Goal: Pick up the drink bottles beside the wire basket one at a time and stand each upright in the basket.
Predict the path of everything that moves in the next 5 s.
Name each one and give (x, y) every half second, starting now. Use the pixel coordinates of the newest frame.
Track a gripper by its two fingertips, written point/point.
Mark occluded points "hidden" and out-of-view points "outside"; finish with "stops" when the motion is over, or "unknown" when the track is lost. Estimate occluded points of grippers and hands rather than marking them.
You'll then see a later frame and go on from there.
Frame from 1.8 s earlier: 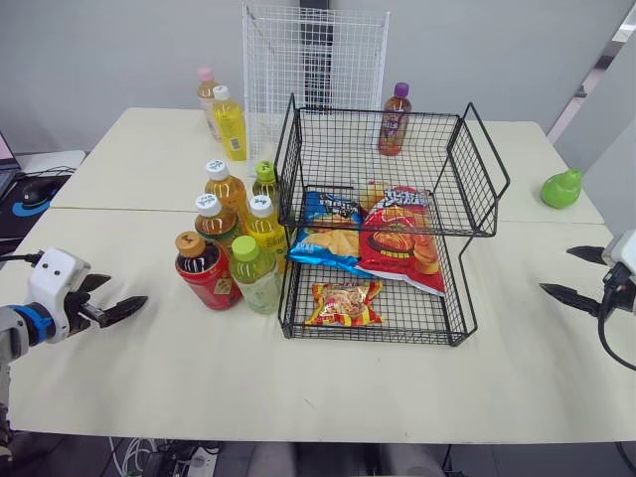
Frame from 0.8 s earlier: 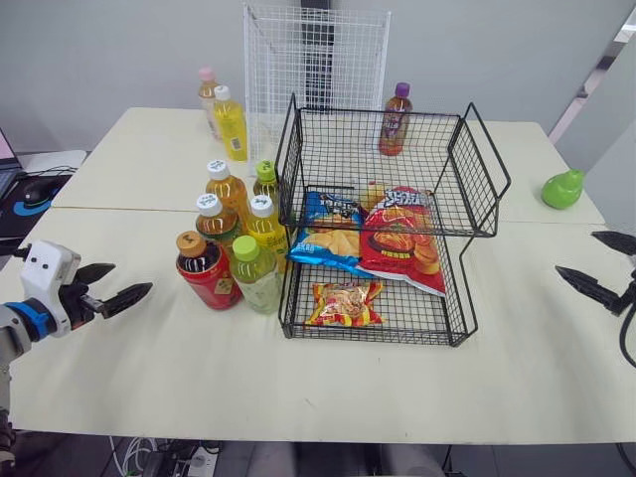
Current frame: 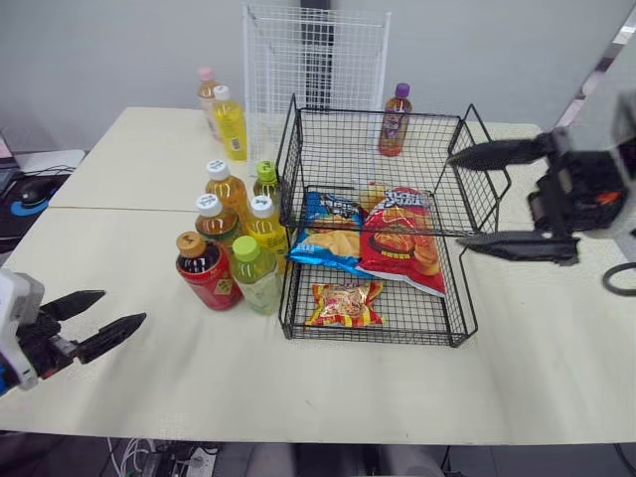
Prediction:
red-label bottle with orange cap: (208, 272) (213, 270) (213, 269) (198, 254) (199, 222) (301, 162) (403, 102) (450, 94) (453, 109) (446, 109) (439, 109)
left gripper: (106, 292)/(146, 314) (143, 239)/(196, 258) (181, 225)/(230, 238) (177, 206)/(214, 220) (183, 167)/(210, 182) (300, 97)/(325, 110) (418, 28)/(441, 39) (475, 23)/(495, 36) (468, 36)/(502, 61) (378, 18)/(415, 49) (256, 24)/(284, 55)
right gripper: (446, 161)/(456, 241) (401, 181)/(416, 254) (398, 179)/(411, 251) (402, 177)/(411, 249) (415, 178)/(416, 248) (459, 178)/(436, 238) (502, 178)/(455, 229) (523, 176)/(463, 222) (527, 170)/(463, 213) (519, 158)/(462, 207) (498, 151)/(454, 209)

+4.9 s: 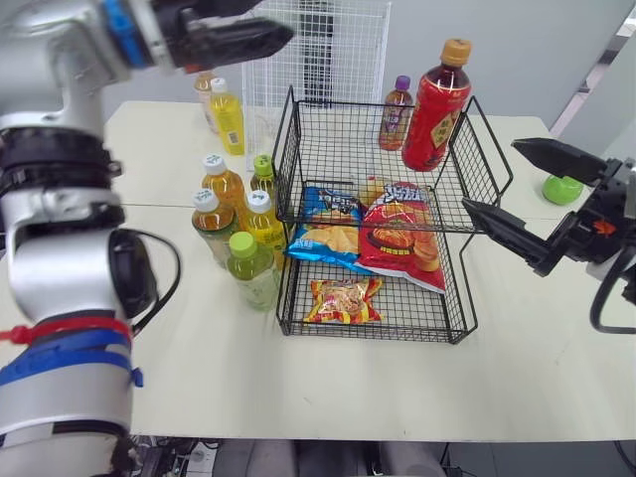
red-label bottle with orange cap: (437, 108) (446, 111) (450, 112) (448, 112) (449, 112) (450, 111) (448, 110) (444, 108) (446, 108) (442, 108) (436, 108)
dark green-label tea bottle with white cap: (219, 230) (228, 227) (233, 226) (231, 225) (221, 212) (242, 154) (329, 55) (387, 87) (392, 100) (395, 108) (390, 107)
orange drink bottle with white cap: (226, 194) (235, 192) (240, 191) (238, 191) (239, 191) (239, 191) (236, 192) (232, 192) hidden hidden (226, 195)
pale green bottle with lime cap: (253, 271) (261, 268) (266, 267) (264, 267) (265, 267) (265, 267) (263, 267) (258, 269) (259, 269) (259, 270) (254, 271)
left gripper: (266, 0)/(294, 33) (214, 120)/(244, 146) (191, 186)/(226, 204) (210, 177)/(243, 188) (211, 166)/(233, 173) (236, 108)/(258, 115) (331, 18)/(354, 19) (401, 13)/(423, 28) (405, 26)/(429, 45) (371, 17)/(407, 46) (251, 38)/(278, 71)
right gripper: (511, 143)/(462, 200) (447, 181)/(421, 248) (407, 208)/(392, 279) (404, 215)/(385, 281) (410, 208)/(389, 273) (441, 196)/(411, 257) (499, 185)/(454, 242) (530, 167)/(473, 220) (536, 167)/(477, 221) (526, 175)/(470, 233) (470, 201)/(432, 267)

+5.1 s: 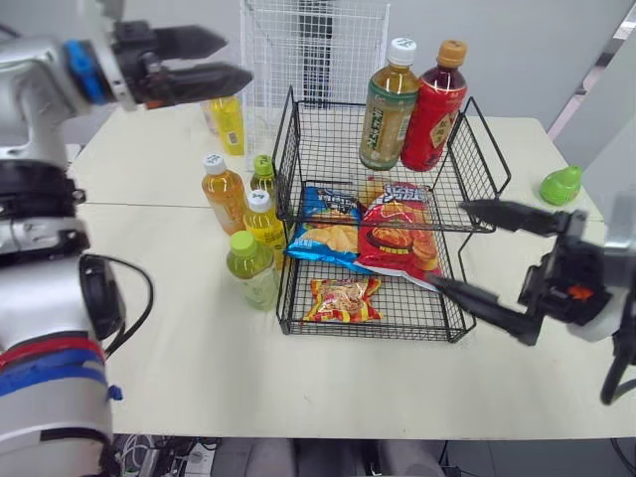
red-label bottle with orange cap: (435, 108) (451, 114) (449, 113) (446, 112) (448, 112) (450, 111) (449, 111) (446, 110) (443, 110) stops
dark green-label tea bottle with white cap: (389, 106) (406, 110) (404, 110) (401, 109) (403, 109) (405, 109) (403, 109) (400, 109) stops
orange drink bottle with white cap: (226, 195) (242, 192) (241, 192) (238, 181) (239, 119) (240, 58) (276, 52) (306, 70) (336, 88) (348, 97) (349, 99)
pale green bottle with lime cap: (253, 271) (267, 266) (266, 266) (264, 267) stops
yellow drink bottle with white cap: (264, 231) (279, 228) (279, 228) (275, 227) stops
black two-tier wire basket: (383, 217) (396, 218) (395, 218) (392, 218) (393, 218) (395, 218) (394, 217) (392, 217) stops
left gripper: (227, 42)/(252, 76) (183, 136)/(217, 161) (215, 146)/(245, 159) (232, 137)/(255, 143) (232, 77)/(255, 80) (231, 16)/(256, 17) (268, 4)/(296, 10) (299, 12)/(329, 28) (329, 19)/(362, 45) (289, 79)/(322, 109) (204, 174)/(233, 205)
right gripper: (459, 206)/(424, 274) (440, 196)/(413, 268) (437, 192)/(404, 255) (419, 200)/(384, 259) (444, 194)/(406, 252) (469, 187)/(428, 244) (480, 185)/(435, 241) (485, 184)/(438, 240) (491, 184)/(441, 238) (456, 210)/(420, 273) (395, 252)/(383, 333)

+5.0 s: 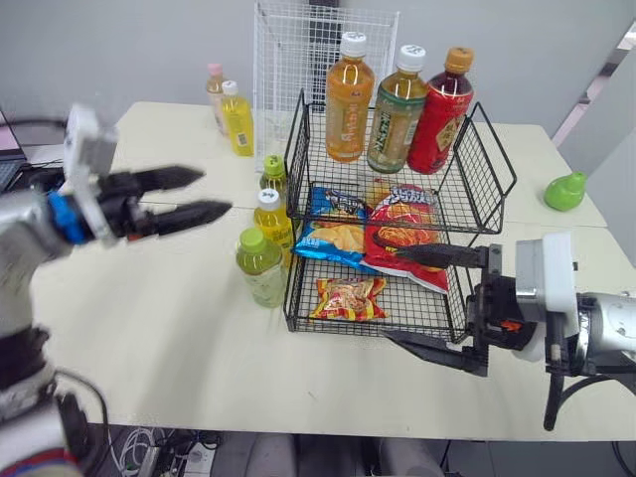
pale green bottle with lime cap: (260, 267) (267, 266) (265, 266) (262, 266) (190, 200) (201, 60) (320, 82) (429, 119) (436, 137) stops
left gripper: (204, 174)/(233, 205) (225, 223)/(267, 243) (239, 223)/(270, 236) (253, 223)/(273, 228) (187, 141)/(207, 157) (191, 0)/(217, 0) (336, 14)/(359, 25) (465, 37)/(485, 66) (471, 64)/(490, 91) (481, 56)/(505, 93) (395, 83)/(421, 121)
right gripper: (395, 252)/(383, 333) (390, 245)/(378, 319) (396, 241)/(382, 315) (402, 236)/(386, 311) (411, 222)/(389, 290) (427, 223)/(400, 280) (464, 202)/(433, 263) (523, 174)/(486, 236) (526, 181)/(486, 242) (539, 175)/(493, 234) (507, 185)/(466, 247)

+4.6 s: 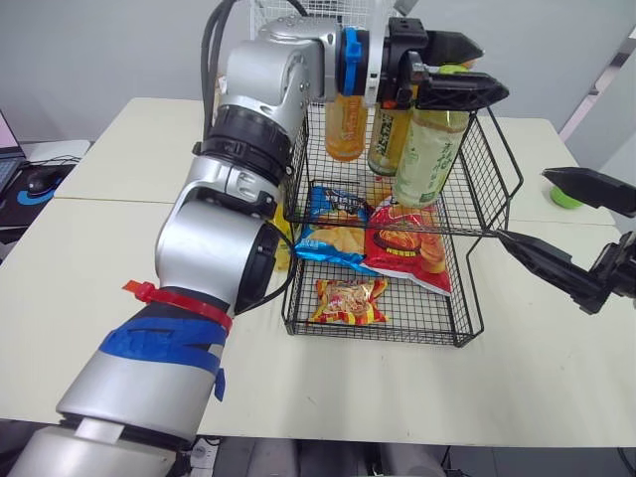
left gripper: (483, 53)/(509, 92) (373, 90)/(399, 128) (264, 128)/(289, 163) (239, 165)/(265, 198) (265, 181)/(293, 212) (280, 187)/(299, 209) (283, 191)/(296, 208) (263, 183)/(288, 211) (254, 181)/(281, 211) (257, 182)/(284, 207) (258, 187)/(279, 202)
right gripper: (543, 173)/(495, 232) (499, 188)/(459, 251) (455, 203)/(424, 270) (431, 224)/(401, 290) (428, 229)/(396, 292) (429, 223)/(396, 286) (428, 222)/(396, 285) (424, 222)/(391, 287) (407, 254)/(379, 316) (401, 260)/(376, 321) (400, 259)/(373, 320)

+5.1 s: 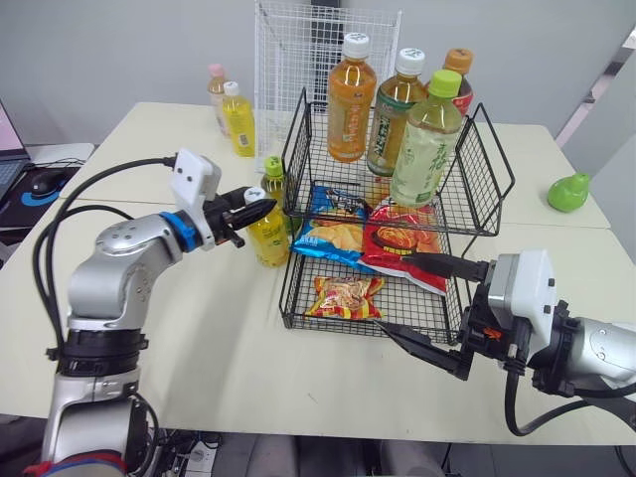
red-label bottle with orange cap: (440, 114) (450, 113) (451, 112) (441, 109) (444, 109) (447, 109) (443, 109) (438, 109) (452, 115) stops
dark green-label tea bottle with white cap: (396, 114) (405, 113) (406, 112) (397, 109) (400, 108) (402, 107) (397, 107) (393, 107) (408, 112) stops
pale green bottle with lime cap: (425, 140) (435, 141) (437, 140) (428, 138) (434, 139) (440, 139) (435, 139) (430, 139) (444, 142) stops
yellow drink bottle with white cap: (266, 228) (221, 163) (260, 42) (380, 95) (384, 113) (388, 130) (384, 130) (379, 130) (395, 132) stops
left gripper: (258, 188)/(277, 201) (208, 112)/(228, 126) (252, 0)/(273, 5) (397, 7)/(415, 32) (403, 31)/(422, 65) (409, 56)/(428, 97) (314, 66)/(338, 106) (218, 76)/(248, 115) (231, 147)/(262, 173) (259, 153)/(292, 172) (269, 149)/(302, 165)
right gripper: (400, 258)/(373, 320) (436, 230)/(408, 294) (490, 204)/(453, 264) (511, 199)/(471, 258) (522, 199)/(479, 258) (534, 200)/(487, 257) (490, 191)/(448, 254) (447, 183)/(408, 250) (428, 219)/(391, 281) (434, 222)/(393, 280) (435, 220)/(393, 276)

